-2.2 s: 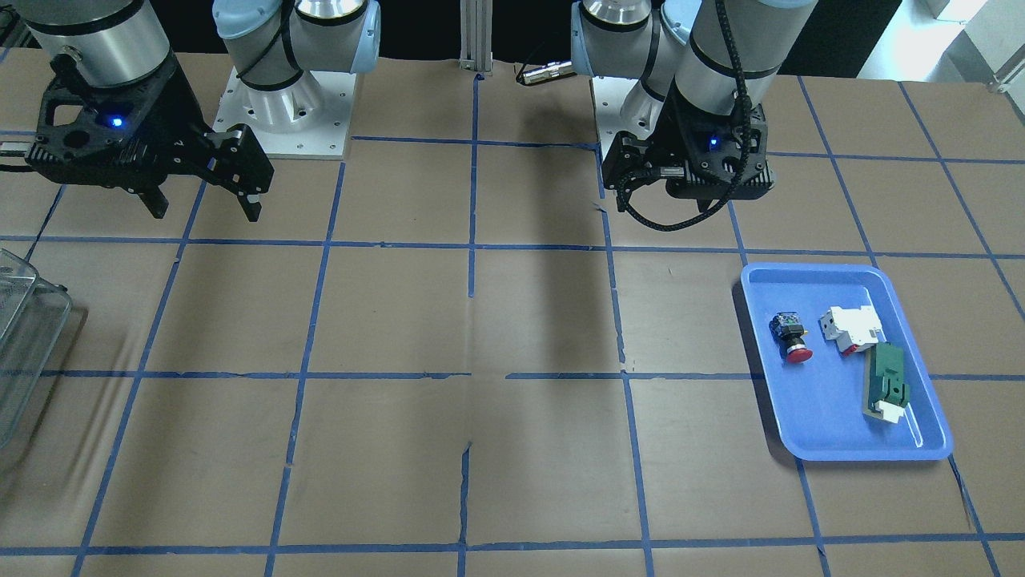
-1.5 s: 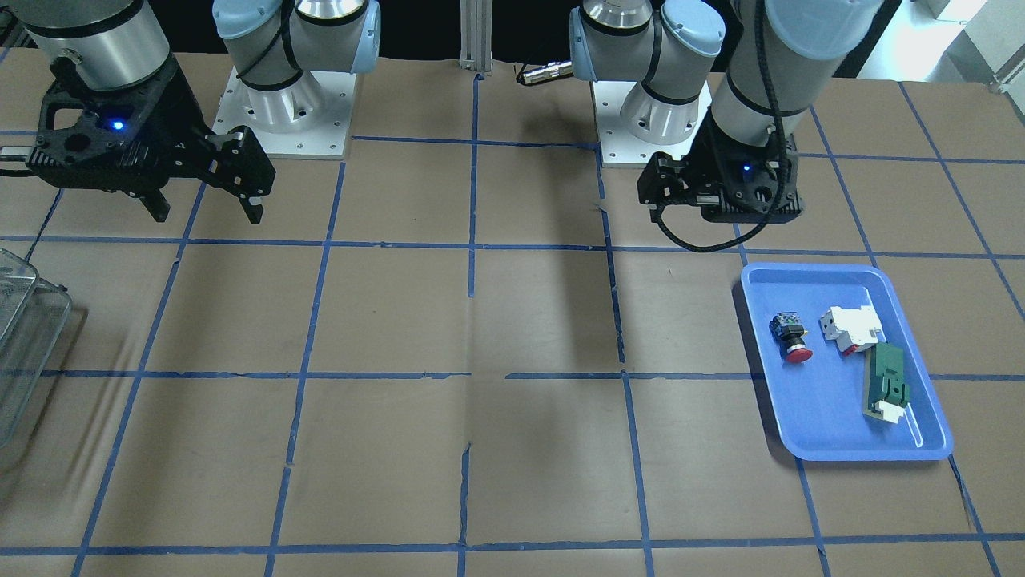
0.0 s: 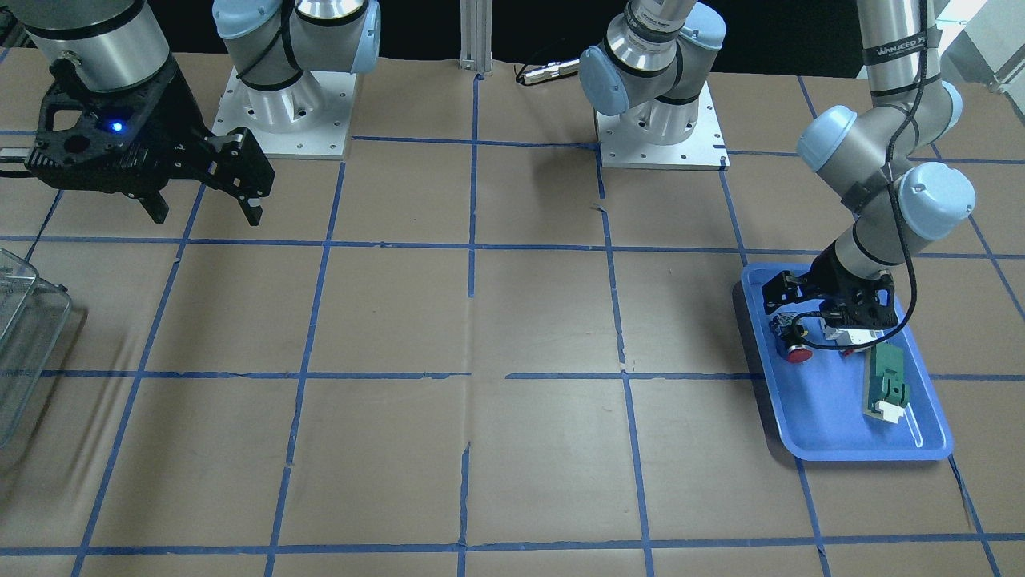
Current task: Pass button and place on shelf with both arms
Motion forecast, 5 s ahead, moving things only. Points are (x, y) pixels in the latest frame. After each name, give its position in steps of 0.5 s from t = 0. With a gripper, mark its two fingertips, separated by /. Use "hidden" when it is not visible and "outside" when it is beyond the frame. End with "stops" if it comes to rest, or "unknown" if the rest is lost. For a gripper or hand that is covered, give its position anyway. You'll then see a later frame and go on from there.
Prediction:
red push button: (790, 335) (790, 335) (797, 337) (812, 339) (817, 334) (728, 319) (643, 301) (560, 281) (501, 261) (476, 240) (450, 220)
robot's left gripper: (816, 312)/(765, 309) (808, 319)/(762, 317) (800, 321)/(770, 320) (813, 323)/(790, 320) (838, 324)/(813, 310) (752, 322)/(734, 300) (668, 316)/(659, 292) (584, 308)/(579, 283) (508, 278)/(508, 252) (469, 246)/(470, 221) (457, 237)/(459, 211)
robot's right gripper: (255, 219)/(169, 215) (255, 218)/(170, 215) (253, 218)/(167, 214) (250, 213)/(163, 210) (256, 208)/(170, 206) (251, 196)/(163, 202) (181, 185)/(96, 204) (241, 174)/(178, 204) (324, 165)/(269, 213) (364, 167)/(311, 227) (389, 148)/(352, 215)

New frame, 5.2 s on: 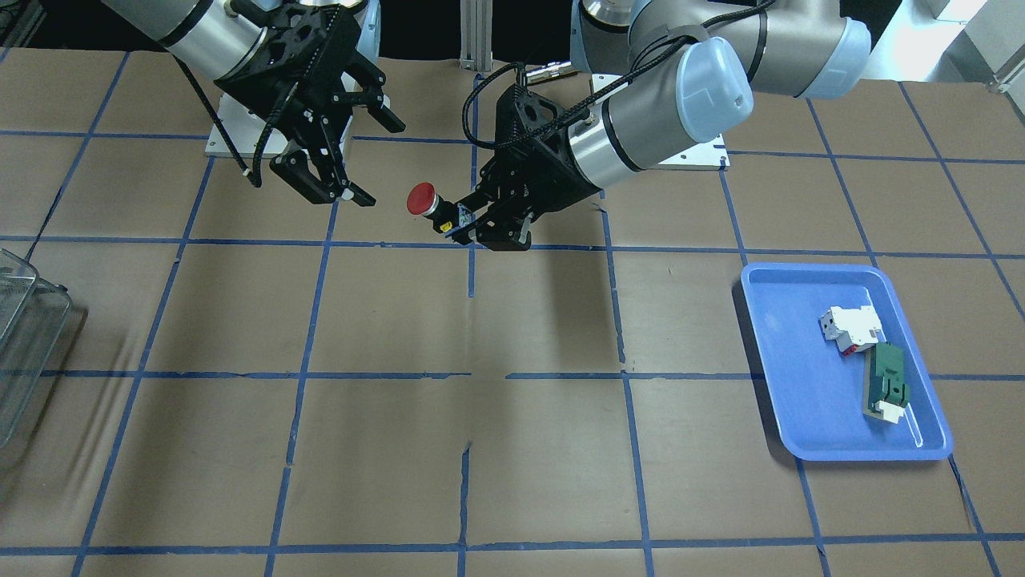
red push button: (437, 210) (434, 203) (432, 196) (431, 194) (431, 194) (432, 194) (372, 214) (243, 256) hidden hidden hidden
robot's left gripper: (456, 236)/(458, 210) (451, 230)/(453, 204) (449, 224)/(451, 199) (449, 223)/(451, 198) (449, 223)/(451, 197) (450, 223)/(452, 197) (471, 239)/(471, 177) (536, 236)/(517, 171) (615, 235)/(573, 176) (677, 231)/(617, 183) (708, 213)/(630, 192)
robot's right gripper: (401, 134)/(373, 201) (406, 137)/(392, 200) (415, 147)/(402, 210) (425, 154)/(410, 217) (433, 168)/(421, 213) (435, 178)/(428, 206) (424, 185)/(417, 213) (259, 236)/(241, 262) (37, 246)/(9, 271) outside outside

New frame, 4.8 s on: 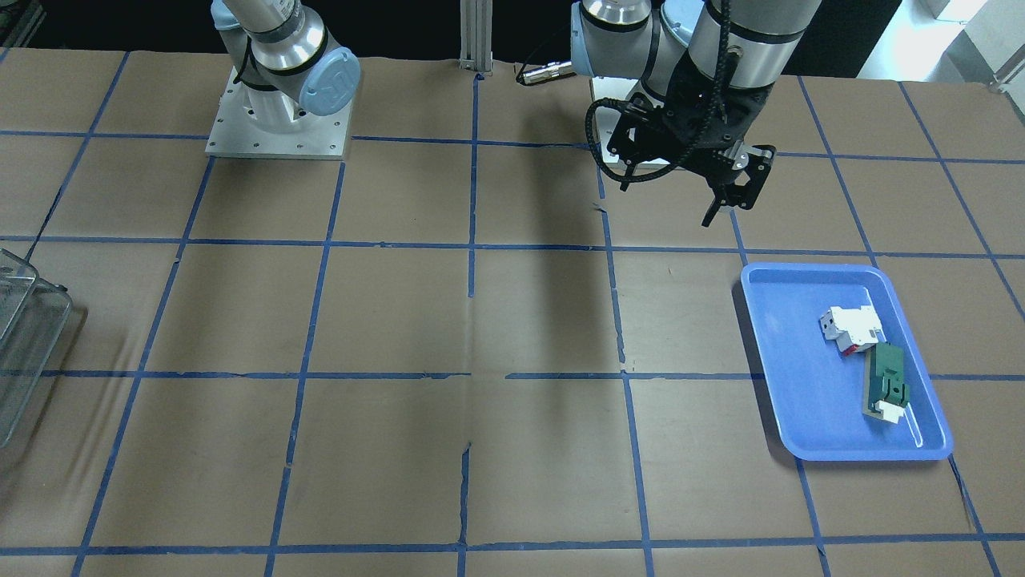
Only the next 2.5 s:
robot's right gripper: outside outside outside outside (227, 199)/(135, 223) (308, 186)/(226, 189)

